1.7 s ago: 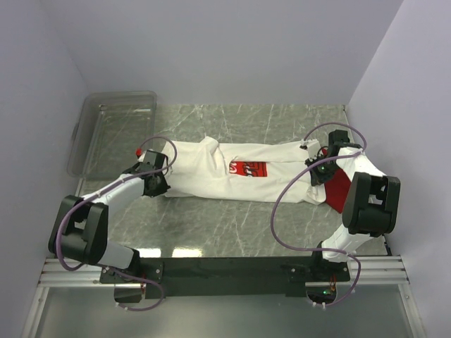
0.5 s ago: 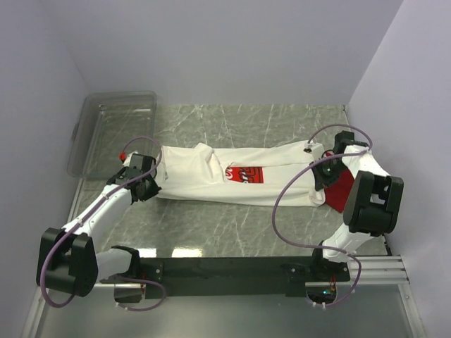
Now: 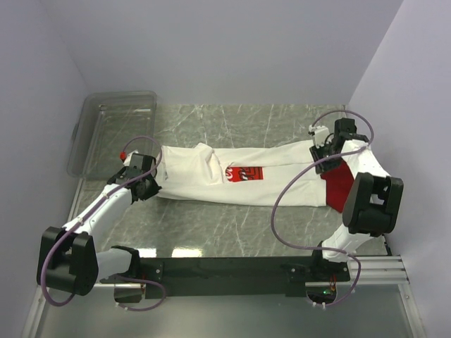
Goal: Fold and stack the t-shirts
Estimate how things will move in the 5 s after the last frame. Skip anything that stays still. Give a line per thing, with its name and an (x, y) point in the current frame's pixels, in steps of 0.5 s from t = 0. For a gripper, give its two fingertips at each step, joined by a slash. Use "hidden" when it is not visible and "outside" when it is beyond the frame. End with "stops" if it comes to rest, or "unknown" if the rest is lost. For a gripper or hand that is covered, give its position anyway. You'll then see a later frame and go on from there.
robot's left gripper: (155, 192)/(155, 192) (155, 190)/(155, 190) (155, 190)/(155, 190) (155, 190)/(155, 190) (149, 192)/(160, 186) (159, 174)/(175, 168) (178, 168)/(189, 164) (184, 177)/(194, 173) stops
robot's right gripper: (317, 172)/(322, 170) (322, 185)/(329, 182) (317, 190)/(320, 189) (322, 181)/(322, 181) (314, 174)/(320, 172) (248, 167)/(252, 164) (213, 156)/(217, 155) (212, 159)/(216, 158) (215, 160)/(215, 160) (225, 151)/(225, 151) (230, 157)/(233, 157)

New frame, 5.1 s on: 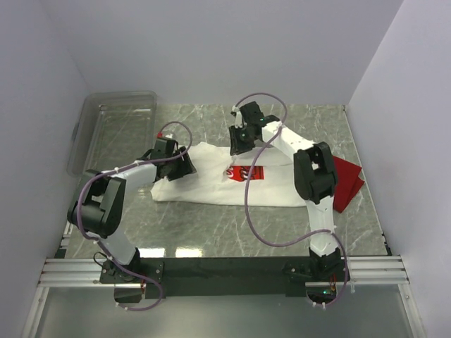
white t-shirt with red print: (240, 175) (240, 175) (240, 175) (240, 175) (240, 175) (240, 174) (243, 164) (241, 154) (241, 154) (241, 154) (231, 160)
robot's left gripper: (183, 175)/(195, 170) (165, 153)/(181, 149) (146, 187)/(158, 175) (168, 198)/(171, 195) (186, 162)/(186, 162) (190, 162)/(190, 162) (200, 142)/(200, 142) (197, 127)/(200, 125) (183, 99)/(191, 94) (146, 140)/(162, 136) (142, 166)/(158, 163)
robot's right gripper: (232, 154)/(236, 153) (268, 146)/(276, 137) (211, 150)/(217, 142) (209, 160)/(209, 160) (229, 146)/(229, 146) (261, 143)/(261, 143) (279, 135)/(279, 135) (276, 149)/(277, 148) (267, 176)/(269, 175) (273, 190)/(274, 188) (257, 198)/(257, 196)

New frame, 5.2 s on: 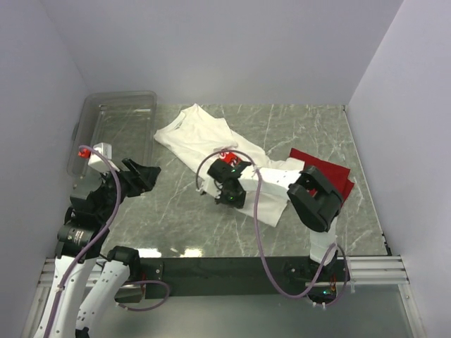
white t-shirt with red print: (226, 163) (219, 180) (219, 180) (219, 180) (219, 180) (221, 179) (227, 176) (230, 173) stops
robot's left gripper: (144, 171)/(159, 167) (145, 176)/(160, 172) (154, 177)/(168, 173) (172, 180)/(183, 173) (188, 143)/(197, 138) (203, 139)/(206, 137) (219, 130)/(222, 128) (225, 128)/(230, 124) (218, 120)/(224, 117) (219, 208)/(227, 209) (234, 228)/(243, 231)
robot's right gripper: (238, 208)/(238, 206) (216, 232)/(216, 230) (250, 175)/(252, 172) (241, 157)/(246, 155) (237, 151)/(240, 150) (238, 154)/(240, 154) (252, 147)/(254, 146) (263, 165)/(266, 164) (278, 186)/(283, 181) (280, 193)/(284, 186) (280, 201)/(284, 194)

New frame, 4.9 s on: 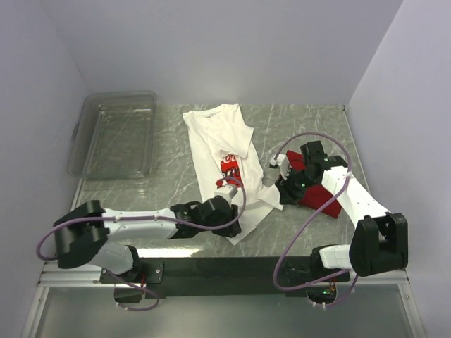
white t-shirt with red print: (229, 173) (230, 175) (232, 179) stops
robot's left gripper: (232, 227)/(240, 230) (235, 233)/(242, 235) (215, 244)/(223, 246) (205, 221)/(222, 225) (190, 213)/(207, 214) (189, 213)/(207, 213) (188, 213)/(206, 214) (195, 222)/(212, 228) (210, 212)/(222, 236) (219, 240)/(222, 265) (217, 235)/(220, 257)
robot's right gripper: (280, 202)/(284, 195) (280, 199)/(284, 191) (279, 201)/(283, 194) (270, 212)/(272, 203) (268, 233)/(269, 224) (268, 232)/(268, 229) (261, 229)/(261, 229) (268, 232)/(271, 211) (279, 233)/(276, 209) (282, 242)/(275, 221) (281, 238)/(275, 219)

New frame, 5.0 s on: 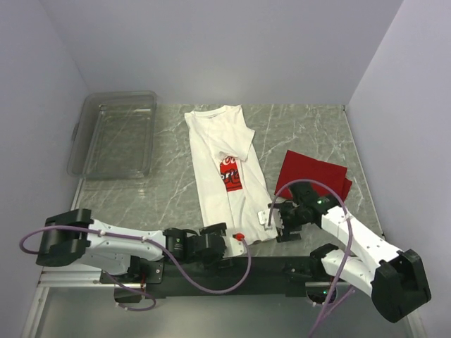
robot's left gripper: (217, 233)/(221, 256) (199, 201)/(220, 219) (188, 191)/(212, 203) (180, 188)/(204, 198) (179, 186)/(203, 195) (179, 188)/(204, 197) (179, 188)/(203, 197) (178, 188)/(202, 197) (199, 196)/(217, 218) (224, 242)/(225, 267) (223, 244)/(223, 260)
robot's right gripper: (280, 237)/(275, 217) (259, 144)/(269, 139) (252, 126)/(263, 129) (249, 134)/(257, 137) (250, 135)/(251, 136) (252, 137)/(252, 137) (248, 132)/(248, 132) (216, 146)/(222, 144) (256, 144)/(264, 132) (285, 233)/(279, 213) (286, 237)/(279, 221)

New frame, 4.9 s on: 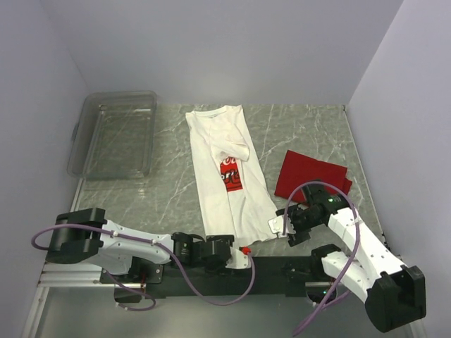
white t-shirt with red print: (230, 182) (230, 182) (230, 182) (230, 182) (229, 181) (229, 180) (229, 181) (230, 182) (229, 182) (228, 178) (227, 169)
robot's left gripper: (222, 243)/(223, 262) (220, 240)/(221, 253) (221, 240)/(222, 251) (220, 247)/(220, 247) (220, 247)/(220, 247) (218, 244)/(218, 244) (219, 252)/(219, 252) (220, 252)/(220, 252) (221, 251)/(221, 251) (220, 250)/(220, 250) (211, 210)/(211, 210)
robot's right gripper: (288, 238)/(280, 221) (281, 236)/(273, 222) (280, 240)/(274, 229) (277, 234)/(276, 234) (270, 227)/(270, 227) (273, 222)/(273, 222) (284, 245)/(279, 233) (280, 242)/(276, 232) (277, 239)/(277, 237) (275, 231)/(275, 231) (258, 189)/(258, 189)

